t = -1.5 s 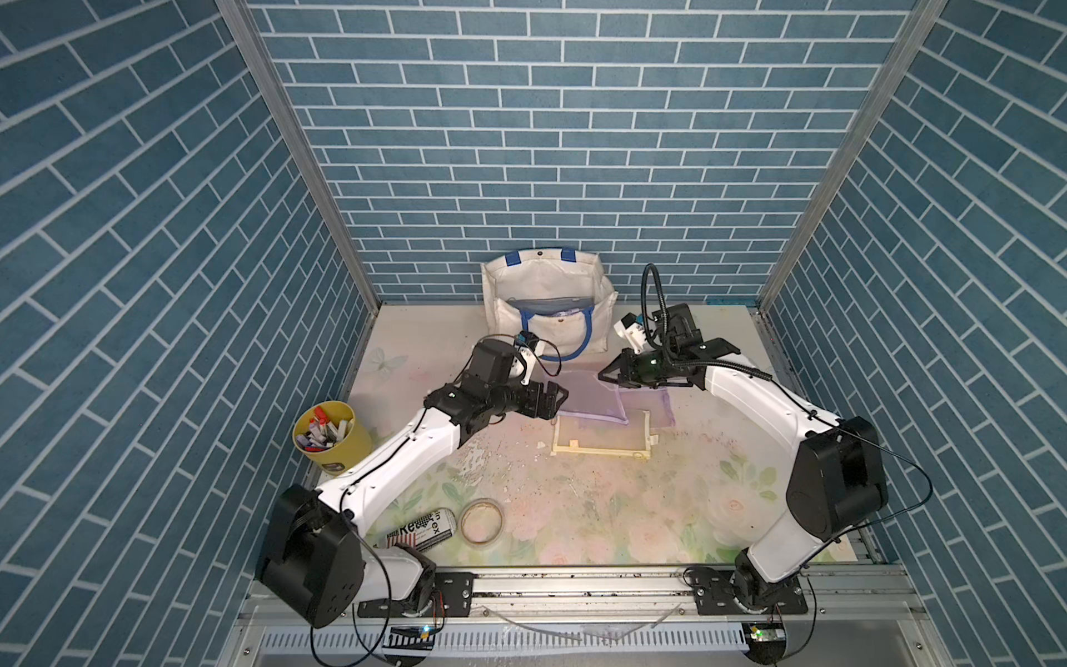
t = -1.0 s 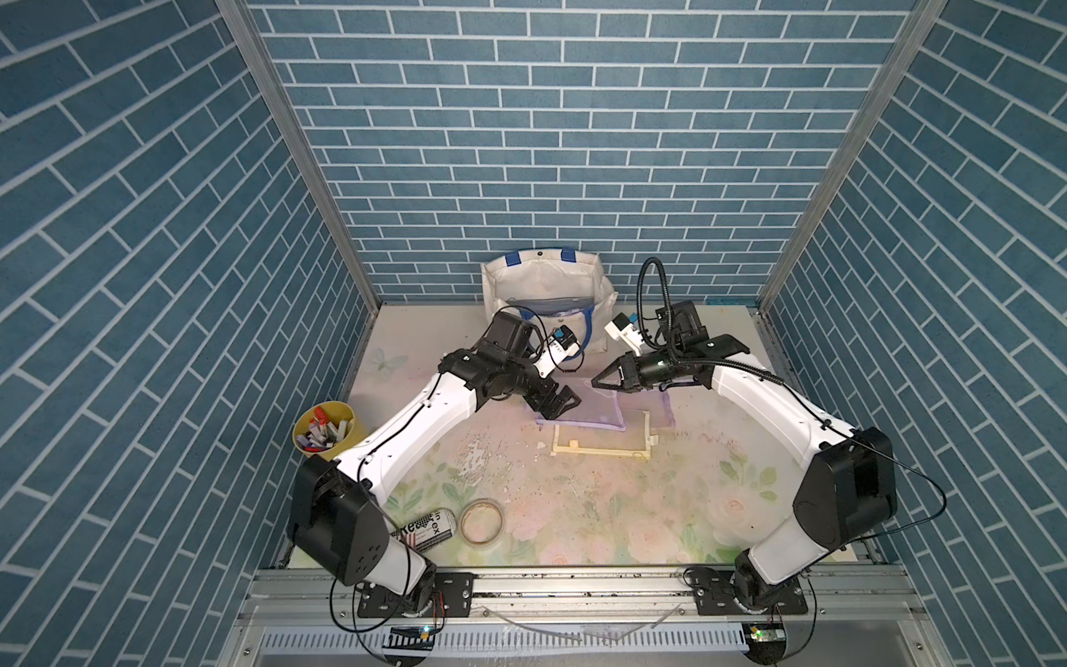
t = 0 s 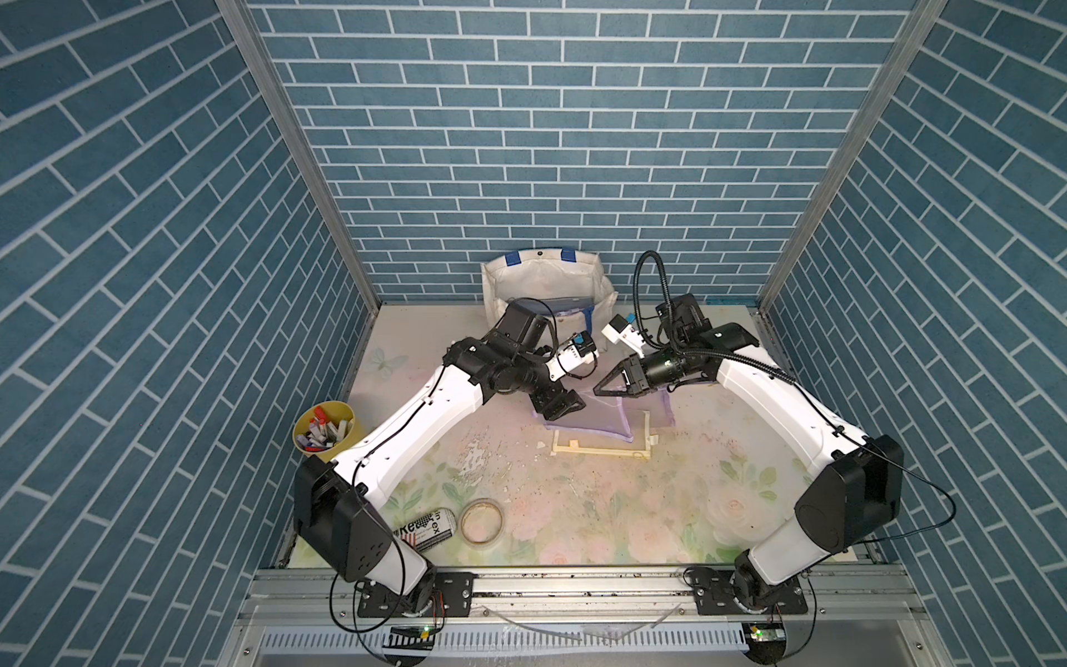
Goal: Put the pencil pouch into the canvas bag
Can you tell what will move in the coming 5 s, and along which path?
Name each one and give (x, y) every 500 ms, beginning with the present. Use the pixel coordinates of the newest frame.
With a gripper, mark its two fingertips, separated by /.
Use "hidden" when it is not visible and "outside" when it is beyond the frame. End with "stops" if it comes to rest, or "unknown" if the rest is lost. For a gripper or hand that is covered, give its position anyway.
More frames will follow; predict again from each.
purple mesh pouch: (589, 412) (577, 395) (566, 378) (563, 345) (563, 305) (560, 293) (554, 301) stops
robot's left gripper: (568, 376)/(583, 407) (576, 390)/(584, 410) (569, 391)/(570, 392) (569, 268)/(570, 269) (558, 264)/(558, 264) (548, 282)/(548, 282) (542, 251)/(558, 275) (515, 364)/(555, 380) (524, 454)/(560, 446) (555, 457)/(585, 444) (568, 446)/(591, 431)
robot's right gripper: (595, 392)/(595, 392) (595, 386)/(595, 386) (604, 370)/(615, 370) (632, 348)/(668, 354) (643, 365)/(680, 373) (643, 371)/(679, 380) (642, 369)/(678, 378) (614, 383)/(644, 392) (607, 381)/(631, 388) (607, 400)/(627, 406) (602, 427)/(615, 431)

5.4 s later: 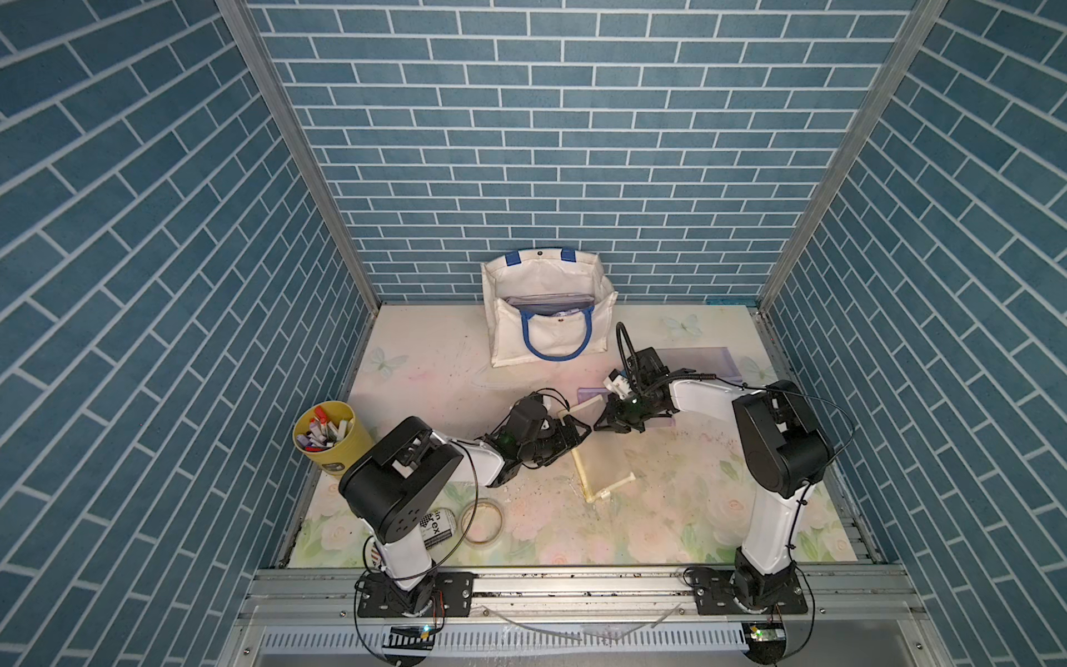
yellow mesh pouch: (598, 449) (597, 409) (582, 352) (579, 350) (542, 276) (550, 256) (563, 273) (559, 291) (555, 300) stops
robot's left gripper: (568, 446)/(589, 431) (535, 399)/(557, 392) (545, 357)/(564, 355) (561, 341)/(562, 341) (525, 275)/(526, 276) (541, 225)/(542, 226) (550, 268)/(551, 269) (546, 271)/(557, 288) (545, 266)/(566, 290) (516, 352)/(547, 369) (520, 365)/(552, 376)
robot's right gripper: (594, 428)/(595, 429) (592, 388)/(593, 388) (583, 332)/(583, 332) (582, 330)/(582, 331) (595, 326)/(615, 337) (630, 341)/(660, 355) (640, 357)/(671, 371) (640, 357)/(671, 371) (638, 348)/(668, 364) (613, 373)/(639, 386) (582, 393)/(607, 406)

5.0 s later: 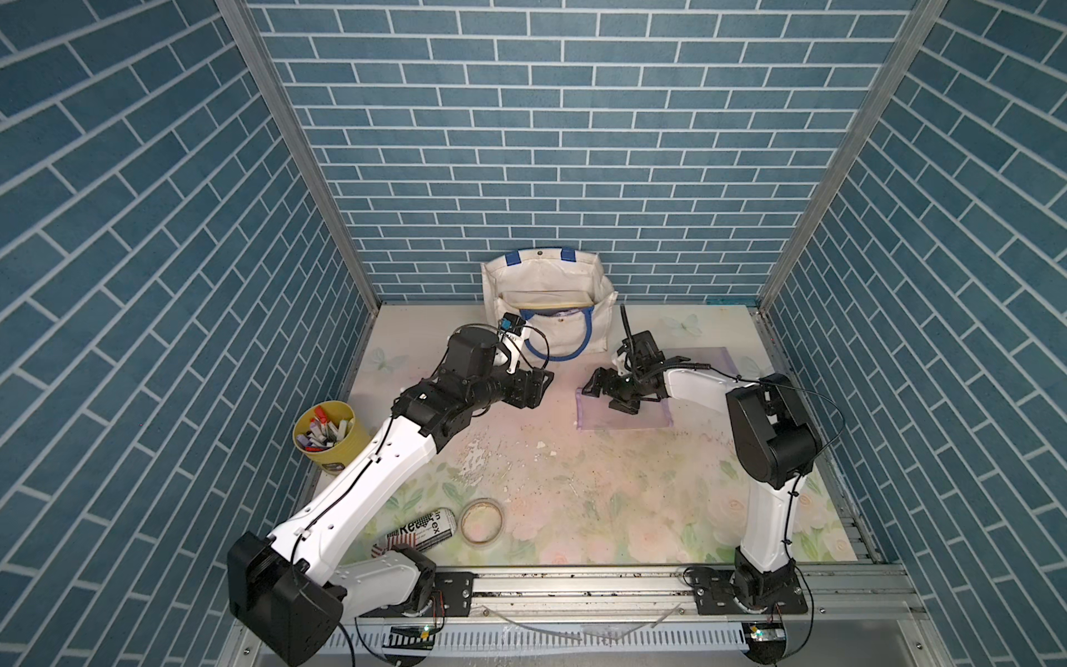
purple mesh pouch: (625, 407) (614, 410) (613, 403) (610, 399) (600, 401) (598, 403) (598, 404) (580, 420) (578, 422) (569, 421) (557, 400)
robot's left gripper: (520, 365)/(552, 376) (521, 395)/(551, 399) (536, 432)/(565, 432) (550, 445)/(579, 445) (552, 442)/(581, 441) (547, 437)/(575, 432) (552, 432)/(576, 422) (540, 438)/(563, 424) (548, 429)/(567, 416) (554, 424)/(567, 413) (556, 409)/(557, 409)
robot's right gripper: (582, 393)/(607, 406) (582, 383)/(604, 402) (615, 373)/(637, 392) (621, 365)/(641, 383) (586, 400)/(605, 421) (609, 364)/(628, 384) (606, 384)/(622, 396) (594, 431)/(607, 438) (590, 406)/(599, 413) (582, 415)/(584, 417) (586, 410)/(595, 416)

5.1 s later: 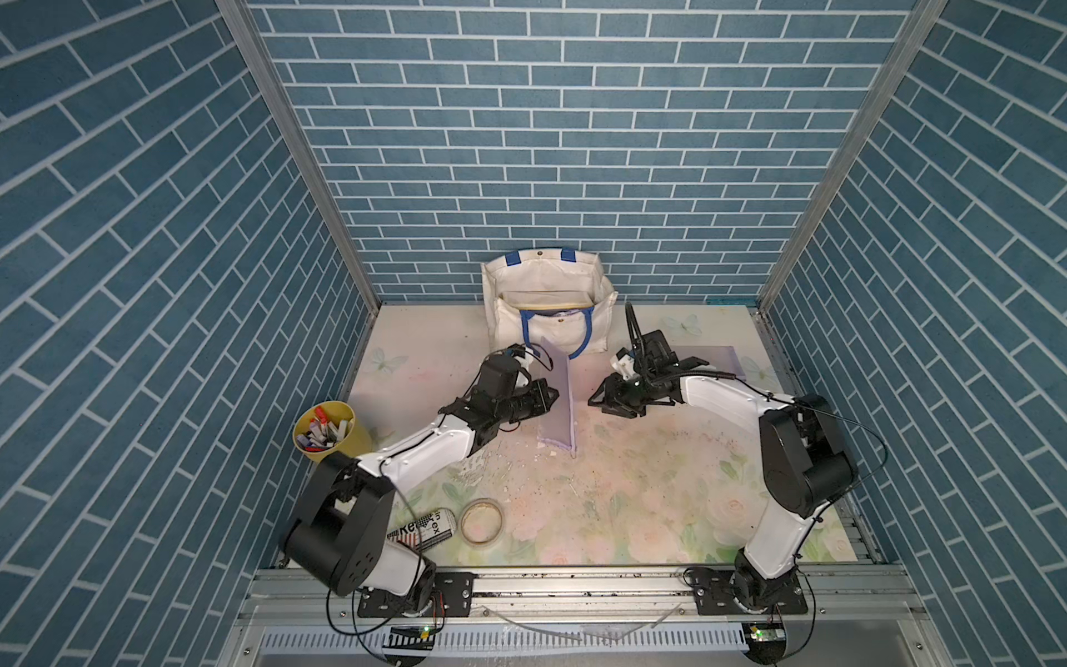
purple mesh pouch: (555, 395) (559, 307) (575, 262) (558, 292) (554, 296) stops
purple mesh pouch: (697, 365) (697, 365) (697, 365) (697, 365) (697, 365) (697, 365) (692, 368) (670, 384) (648, 398) (626, 413) (625, 420)
yellow mesh pouch: (670, 362) (670, 362) (670, 362) (670, 362) (670, 362) (670, 362) (665, 365) (642, 384) (622, 402) (602, 421) (594, 429)
robot's left gripper: (557, 394)/(558, 394) (555, 306)/(556, 307) (571, 255)/(572, 256) (549, 276)/(549, 276) (541, 271)/(554, 293) (515, 277)/(552, 305) (500, 351)/(542, 364) (515, 376)/(553, 383) (531, 394)/(566, 397) (568, 406)/(597, 407) (580, 432)/(603, 432)
robot's right gripper: (589, 402)/(602, 409) (628, 353)/(645, 363) (645, 363)/(662, 373) (653, 366)/(670, 377) (663, 362)/(681, 374) (666, 356)/(681, 367) (663, 359)/(678, 369) (636, 387)/(652, 396) (599, 428)/(615, 434) (646, 432)/(660, 445) (640, 419)/(651, 433)

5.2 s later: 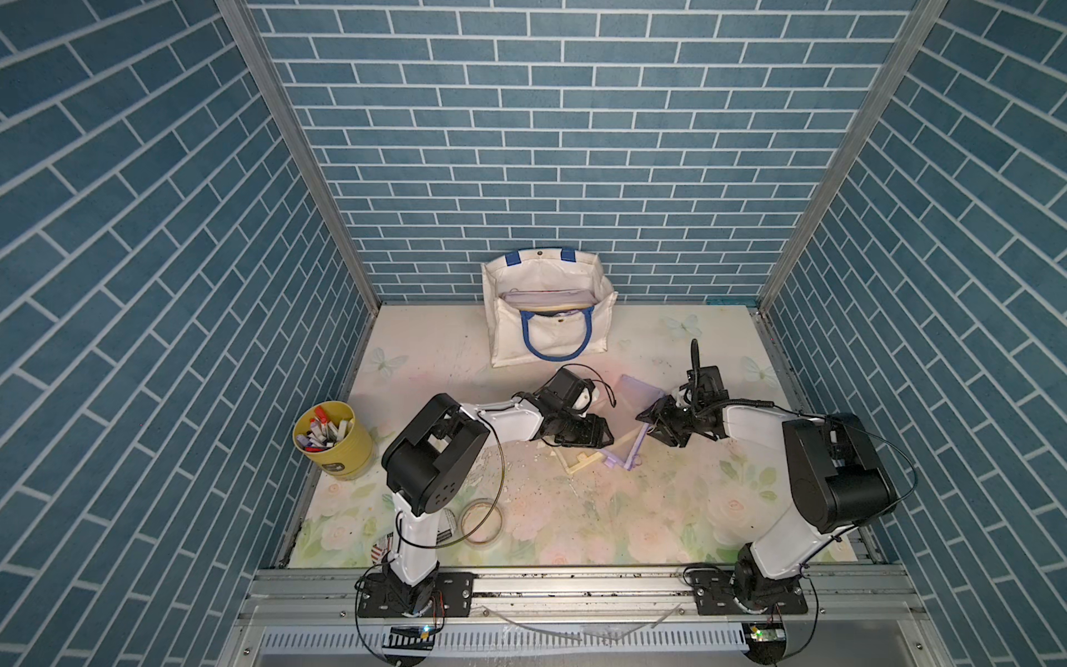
purple mesh pouch: (630, 420) (629, 411) (627, 402) (626, 389) (624, 373) (621, 362) (616, 354) (609, 349) (577, 295) (556, 263) (559, 280)
robot's left gripper: (592, 440)/(613, 441) (623, 426)/(628, 426) (626, 426)/(627, 426) (625, 402)/(626, 402) (624, 385)/(625, 385) (622, 386)/(624, 386) (576, 357)/(595, 359) (589, 341)/(597, 340) (571, 310)/(571, 310) (549, 234)/(549, 234) (544, 268)/(545, 268)
robot's right gripper: (637, 417)/(648, 432) (637, 420)/(646, 433) (641, 404)/(646, 412) (640, 391)/(648, 410) (641, 353)/(643, 371) (638, 353)/(638, 354) (635, 330)/(635, 331) (619, 328)/(619, 329) (620, 316)/(629, 333) (631, 332)/(650, 351) (637, 338)/(656, 357)

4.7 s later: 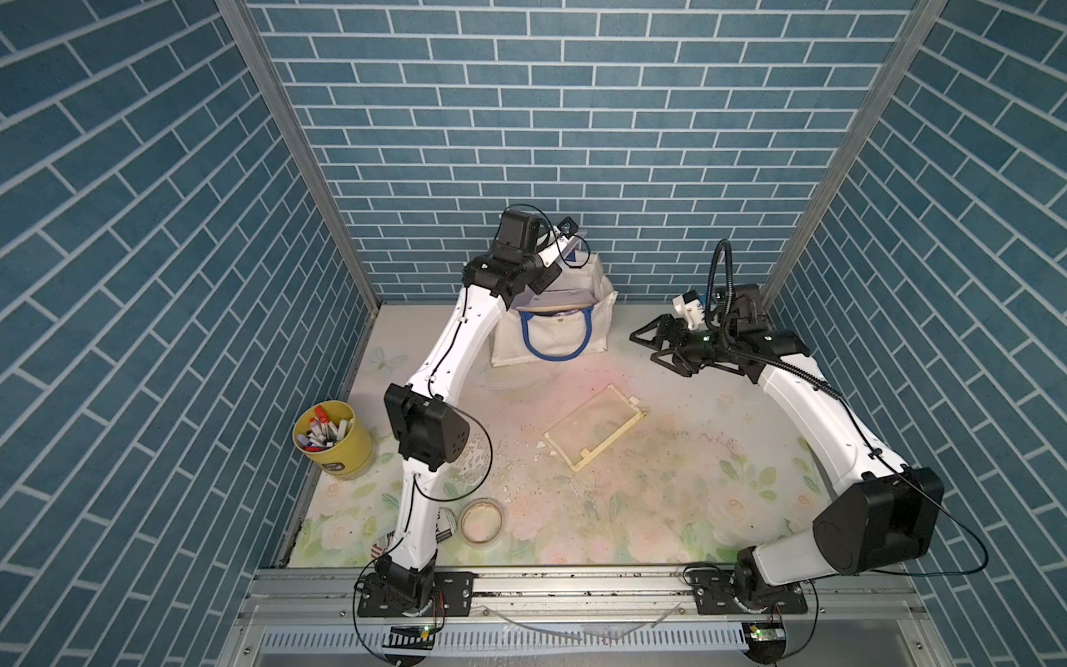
purple mesh pouch: (555, 267) (561, 289) (563, 301) (563, 305) (560, 302) stops
yellow mesh pouch: (594, 429) (594, 429) (594, 429) (594, 429) (594, 429) (594, 429) (594, 429) (592, 427) (596, 432) (597, 431) (589, 366)
robot's left gripper: (546, 259)/(547, 260) (548, 271)/(549, 271) (569, 280)/(569, 281) (559, 293)/(562, 298) (554, 276)/(571, 297) (554, 319)/(579, 337) (553, 401)/(581, 406) (558, 421)/(584, 420) (585, 432)/(607, 429) (601, 419)/(602, 419) (599, 365)/(599, 365)
robot's right gripper: (632, 337)/(651, 356) (638, 339)/(656, 358) (641, 340)/(660, 359) (641, 341)/(659, 359) (642, 339)/(660, 357) (640, 390)/(660, 411) (624, 421)/(643, 444) (614, 401)/(629, 421) (613, 403)/(624, 419) (614, 413)/(620, 423) (619, 366)/(636, 382)

